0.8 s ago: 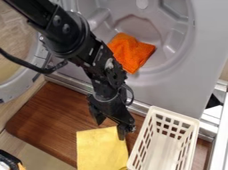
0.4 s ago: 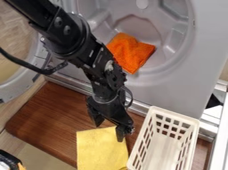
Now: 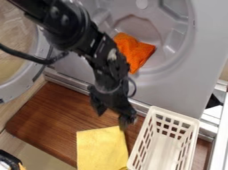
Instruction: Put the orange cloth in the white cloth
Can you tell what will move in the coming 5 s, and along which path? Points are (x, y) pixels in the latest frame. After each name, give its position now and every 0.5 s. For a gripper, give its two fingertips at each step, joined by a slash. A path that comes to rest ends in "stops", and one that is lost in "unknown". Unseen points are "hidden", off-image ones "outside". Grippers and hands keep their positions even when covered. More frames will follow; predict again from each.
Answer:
orange cloth: (129, 53) (129, 53) (130, 53) (133, 51) (136, 51) (133, 61) (135, 74) (156, 98) (169, 116) (168, 125) (167, 134)
black robot gripper: (99, 116)/(123, 130) (101, 81)/(123, 92) (106, 64)/(125, 73) (112, 59)/(125, 64) (118, 59)/(124, 62) (114, 66)/(120, 70) (121, 79)/(128, 83) (150, 104)/(157, 109) (167, 124)/(173, 129) (163, 134)/(170, 139) (160, 144)/(166, 150)

